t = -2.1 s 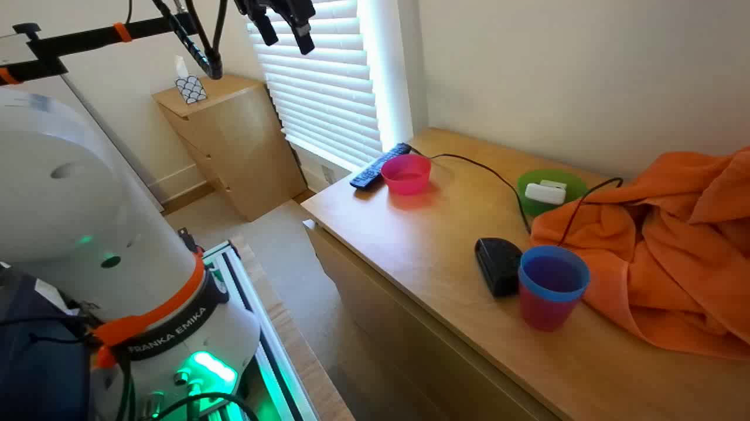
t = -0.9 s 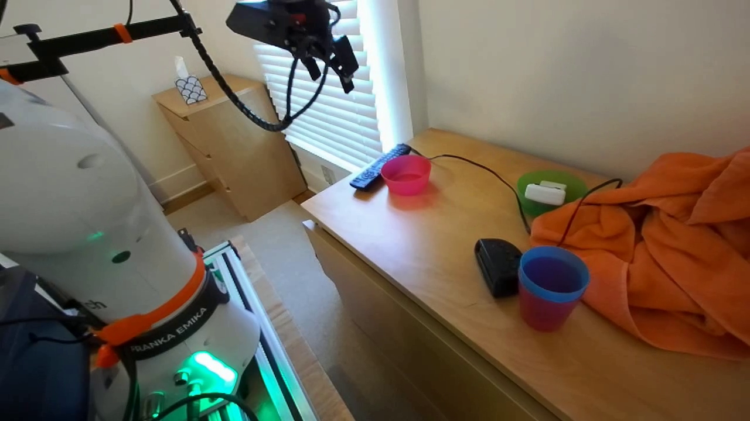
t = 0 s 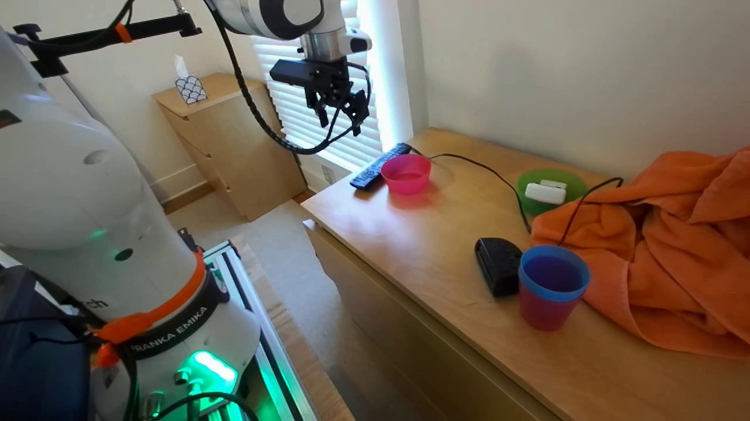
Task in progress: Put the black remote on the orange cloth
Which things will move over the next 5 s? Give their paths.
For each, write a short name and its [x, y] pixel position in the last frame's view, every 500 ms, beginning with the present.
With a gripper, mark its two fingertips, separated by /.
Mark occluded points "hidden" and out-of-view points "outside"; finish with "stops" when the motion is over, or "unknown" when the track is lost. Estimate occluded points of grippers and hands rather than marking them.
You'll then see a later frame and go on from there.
gripper: [356, 135]/[326, 128] [375, 145]/[344, 139] [385, 147]/[354, 144] [394, 152]/[365, 149] [396, 154]/[368, 149] [395, 154]/[367, 150] [398, 157]/[371, 152] [392, 161]/[374, 158] [394, 158]/[381, 156] [396, 159]/[380, 157] [399, 158]/[372, 156]

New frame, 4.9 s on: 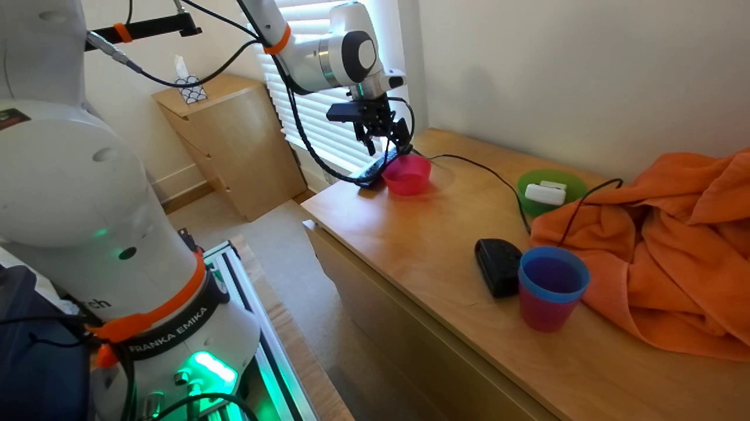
black remote: [384, 165] [385, 166] [390, 156] [405, 130] [467, 136] [529, 143] [609, 142] [680, 149] [682, 174] [685, 191] [689, 208]
orange cloth: [670, 248] [670, 248] [670, 248] [670, 248] [670, 248] [670, 248] [670, 248] [671, 250] [672, 260] [674, 273] [676, 287]
gripper: [400, 157]/[373, 155] [397, 165]/[377, 163] [399, 161]/[382, 159] [417, 137]/[398, 132] [519, 150]/[496, 140] [522, 158]/[502, 147] [630, 156]/[610, 139] outside/[722, 144] [721, 197]/[691, 181] outside/[749, 224] outside/[704, 236]

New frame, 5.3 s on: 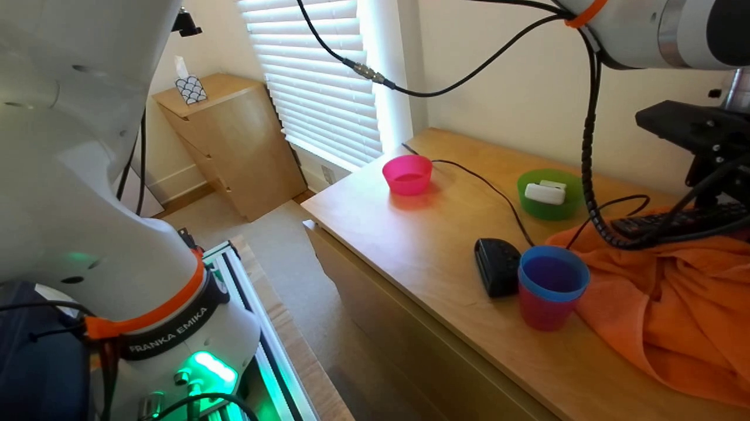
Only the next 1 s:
gripper: outside/[709, 228] outside outside

